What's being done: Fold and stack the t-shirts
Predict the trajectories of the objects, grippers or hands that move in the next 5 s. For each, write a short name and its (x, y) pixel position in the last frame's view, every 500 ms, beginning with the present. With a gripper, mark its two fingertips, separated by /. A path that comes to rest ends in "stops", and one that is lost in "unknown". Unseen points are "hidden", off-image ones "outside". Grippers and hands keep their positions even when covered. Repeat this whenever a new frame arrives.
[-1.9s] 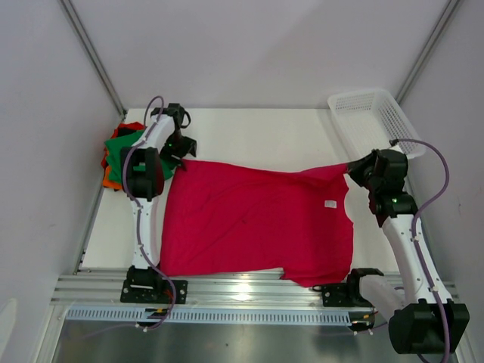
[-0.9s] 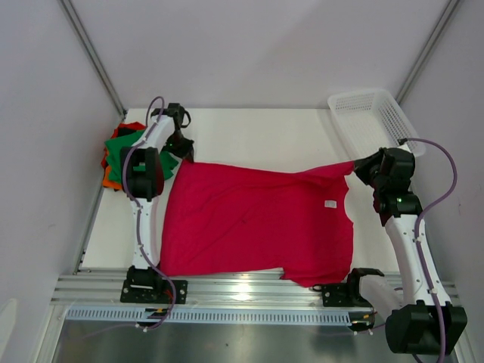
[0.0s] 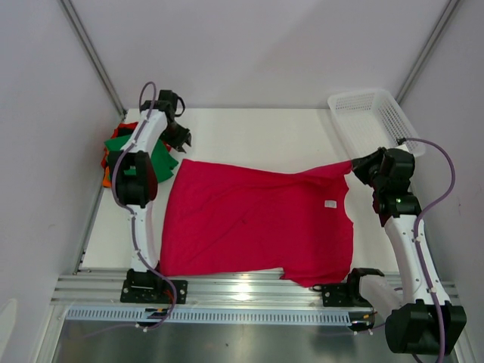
robot's left gripper: (185, 153)/(189, 147) (191, 164)/(195, 159) (186, 169)/(195, 158) (186, 167)/(192, 160) (186, 162)/(186, 162) (184, 155)/(184, 155) (179, 142)/(179, 142) (176, 155)/(176, 155) (170, 159)/(170, 159) (169, 171)/(169, 171) (167, 189)/(167, 189)
robot's right gripper: (354, 160)/(354, 160) (355, 162)/(355, 162) (356, 163)/(356, 163) (356, 163)/(356, 163) (357, 161)/(357, 161) (358, 161)/(358, 161) (357, 160)/(357, 160) (356, 159)/(356, 159) (356, 162)/(356, 162) (355, 164)/(355, 164) (354, 174)/(354, 174)

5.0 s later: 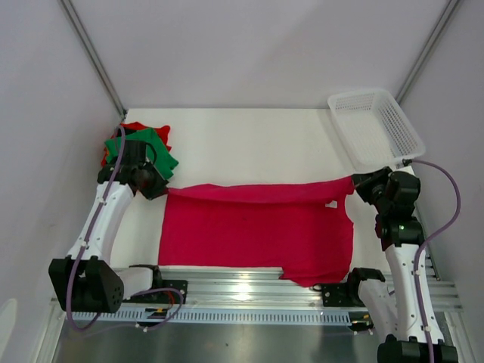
robot's left gripper: (167, 191)/(167, 191) (167, 207)/(167, 207) (169, 213)/(169, 213) (171, 222)/(171, 222) (178, 232)/(178, 232) (165, 211)/(165, 211) (159, 197)/(159, 197) (156, 187)/(156, 187) (157, 186)/(157, 186) (161, 212)/(161, 212) (164, 216)/(164, 216)
robot's right gripper: (354, 175)/(354, 175) (351, 193)/(351, 193) (347, 198)/(347, 198) (347, 195)/(347, 195) (347, 193)/(347, 193) (346, 193)/(346, 193) (347, 191)/(347, 191) (347, 190)/(347, 190) (347, 187)/(347, 187) stops

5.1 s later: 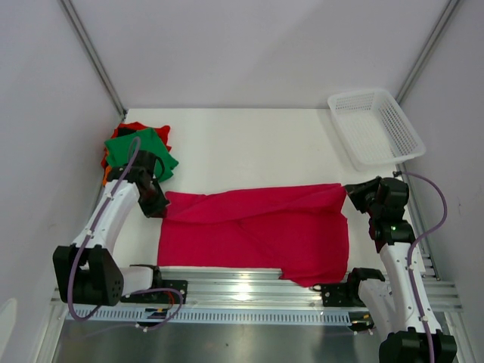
robot's left gripper: (164, 216)/(164, 216) (161, 221)/(175, 214) (162, 221)/(176, 214) (163, 219)/(177, 212) (165, 214)/(178, 207) (165, 212)/(178, 205) (167, 207)/(180, 200) (177, 203)/(189, 196) (185, 198)/(196, 190) (193, 167)/(203, 161) (197, 159)/(205, 154)
robot's right gripper: (347, 186)/(347, 186) (347, 186)/(347, 186) (347, 187)/(347, 187) (353, 200)/(353, 200) (351, 219)/(351, 219) (346, 206)/(358, 228) (347, 195)/(359, 215) (328, 181)/(339, 198) (314, 183)/(326, 200) (316, 168)/(330, 186) (317, 176)/(332, 194)

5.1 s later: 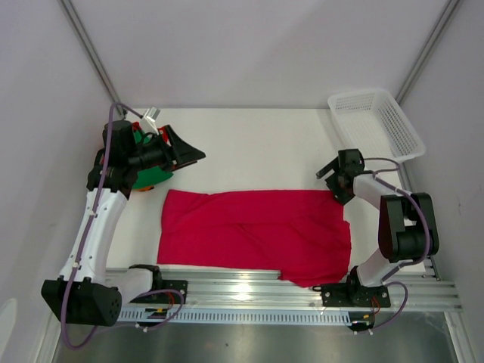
robot's left gripper: (197, 159)/(205, 154) (198, 161)/(205, 156) (190, 187)/(200, 179) (177, 173)/(190, 167) (181, 197)/(196, 193) (183, 209)/(198, 205) (194, 205)/(207, 201) (196, 205)/(209, 201) (198, 189)/(211, 186) (191, 195)/(205, 192) (190, 194)/(204, 191)
robot's right gripper: (320, 179)/(335, 197) (330, 183)/(345, 202) (327, 176)/(342, 193) (328, 164)/(343, 181) (335, 154)/(351, 172) (330, 161)/(346, 178) (324, 178)/(339, 196) (324, 176)/(339, 193) (327, 169)/(342, 187) (329, 169)/(344, 188) (332, 169)/(347, 189)

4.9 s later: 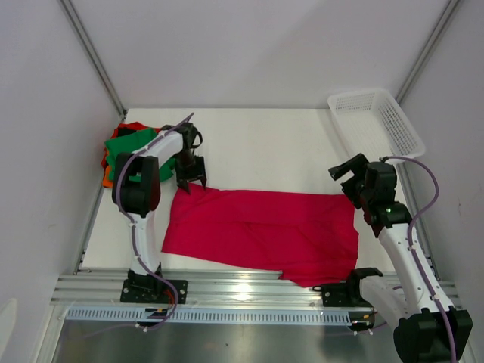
robot's left gripper: (190, 193)/(204, 190) (189, 189)/(203, 185) (190, 186)/(203, 180) (188, 183)/(201, 177) (183, 186)/(196, 181) (181, 188)/(194, 183) (174, 191)/(188, 187) (179, 192)/(194, 193) (177, 195)/(191, 197) (175, 190)/(188, 192) (173, 177)/(187, 179)
robot's right gripper: (331, 170)/(346, 189) (332, 169)/(347, 188) (336, 158)/(351, 178) (341, 150)/(356, 170) (336, 155)/(351, 175) (335, 155)/(350, 174) (333, 156)/(350, 174) (326, 161)/(342, 177) (325, 159)/(341, 174) stops

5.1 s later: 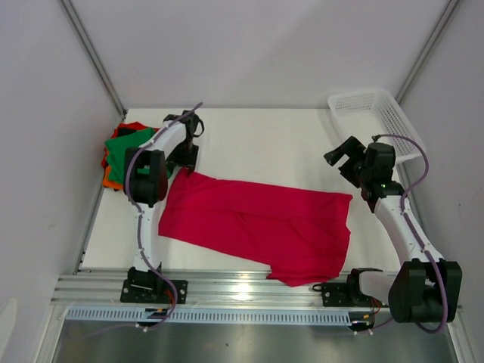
crimson t-shirt: (260, 224) (259, 224) (258, 224) (258, 224) (257, 222) (256, 220) (255, 219) (255, 219) (261, 214) (270, 215) (271, 215)
robot's left gripper: (173, 173)/(186, 176) (167, 173)/(181, 174) (171, 174)/(186, 174) (176, 185)/(190, 186) (177, 186)/(190, 186) (177, 178)/(190, 178) (174, 170)/(187, 170) (172, 129)/(188, 127) (177, 128)/(194, 126) (177, 128)/(194, 126) (181, 133)/(197, 132)
robot's right gripper: (326, 155)/(343, 170) (328, 155)/(346, 170) (329, 165)/(346, 180) (329, 167)/(347, 182) (329, 167)/(346, 182) (332, 166)/(350, 181) (322, 171)/(338, 186) (308, 203)/(327, 217) (312, 192)/(331, 206) (321, 191)/(342, 203) (325, 175)/(345, 187)

